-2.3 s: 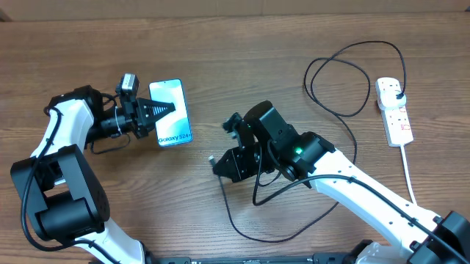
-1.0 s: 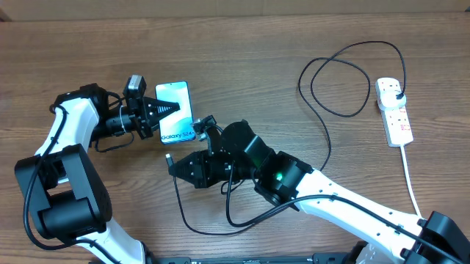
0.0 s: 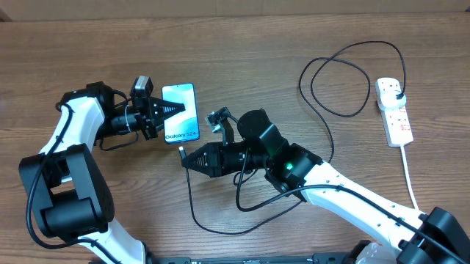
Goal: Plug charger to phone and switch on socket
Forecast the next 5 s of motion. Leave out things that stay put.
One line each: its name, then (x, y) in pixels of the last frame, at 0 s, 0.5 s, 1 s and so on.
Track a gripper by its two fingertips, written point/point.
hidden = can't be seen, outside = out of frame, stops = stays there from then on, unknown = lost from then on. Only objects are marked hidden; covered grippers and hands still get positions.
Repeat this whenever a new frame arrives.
robot's right gripper: (186, 163)/(186, 163) (186, 158)/(186, 158) (186, 158)/(186, 158) (186, 158)/(186, 158) (187, 156)/(187, 156) (188, 156)/(188, 156) (189, 155)/(189, 155) (190, 155)/(190, 155) stops

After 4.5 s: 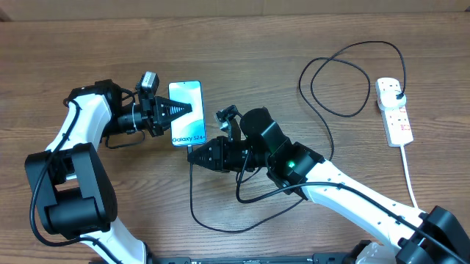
Galaxy smartphone: (187, 113) (188, 114) (194, 120) (201, 121) (211, 125) (210, 124) (209, 122) (217, 127) (238, 142) (248, 148) (239, 149)
black charging cable: (300, 131) (300, 131) (301, 132) (303, 132) (305, 133) (305, 133) (305, 133) (310, 134) (316, 136) stops
robot's left gripper: (191, 108)/(191, 108) (192, 108)/(192, 108) (198, 114)/(198, 114) (203, 115)/(203, 115) (215, 119)/(215, 119) (215, 118)/(215, 118) (215, 119)/(214, 115) (211, 115)/(209, 107) (179, 128)/(193, 120) (161, 139)/(184, 133) (146, 144)/(174, 142)
robot's right gripper: (192, 156)/(192, 156) (193, 155)/(193, 155) (208, 133)/(228, 140) (223, 138)/(231, 142) (218, 147)/(222, 148) (214, 146)/(216, 147) (213, 143)/(214, 144) (217, 147)/(217, 147) (247, 166)/(247, 166) (255, 171)/(255, 171) (243, 167)/(243, 167)

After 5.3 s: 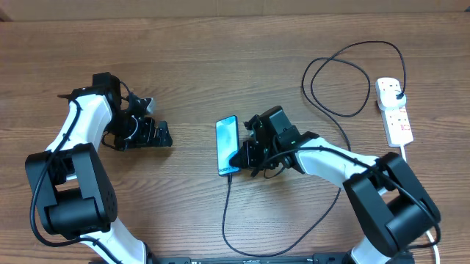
robot's right gripper: (234, 163)/(234, 163) (227, 162)/(227, 162) (226, 163)/(232, 163) (217, 160)/(233, 160) (216, 158)/(235, 160) (230, 158)/(254, 161) (289, 108)/(324, 113) (373, 105)/(406, 125) (422, 114)/(448, 141) (413, 112)/(435, 139) (407, 111)/(427, 138)

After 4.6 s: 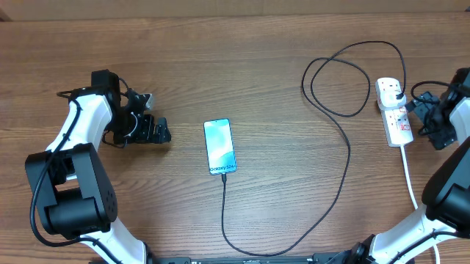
robot's right gripper: (411, 111)/(433, 138) (406, 111)/(427, 138) (403, 111)/(425, 136) (394, 114)/(418, 139) (396, 122)/(424, 145) (400, 114)/(430, 136) (403, 108)/(432, 130) stops

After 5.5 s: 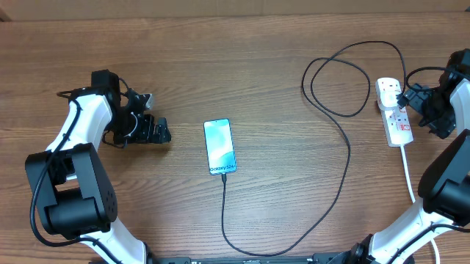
robot's left gripper: (142, 139)/(170, 138) (142, 139)/(170, 138) (149, 120)/(180, 126) (152, 116)/(184, 124) (146, 110)/(180, 120) (156, 154)/(187, 162) (148, 163)/(181, 172) (148, 150)/(181, 159) (169, 138)/(198, 150) (170, 141)/(200, 156) (171, 150)/(200, 166)

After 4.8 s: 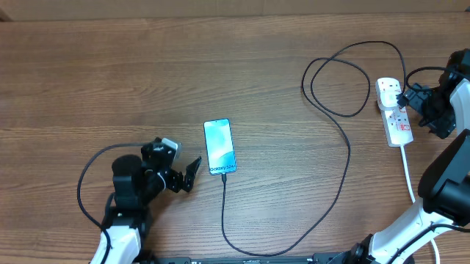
robot's left gripper: (170, 145)/(200, 160) (170, 156)/(200, 172) (169, 164)/(199, 180) (158, 151)/(193, 169) stops
robot's right gripper: (403, 108)/(432, 130) (403, 108)/(432, 130) (403, 108)/(432, 130) (403, 108)/(432, 130) (403, 108)/(432, 130) (403, 108)/(432, 130) (403, 108)/(432, 130) (403, 108)/(432, 130) (390, 79)/(424, 98) (318, 76)/(356, 83) (306, 79)/(344, 84)

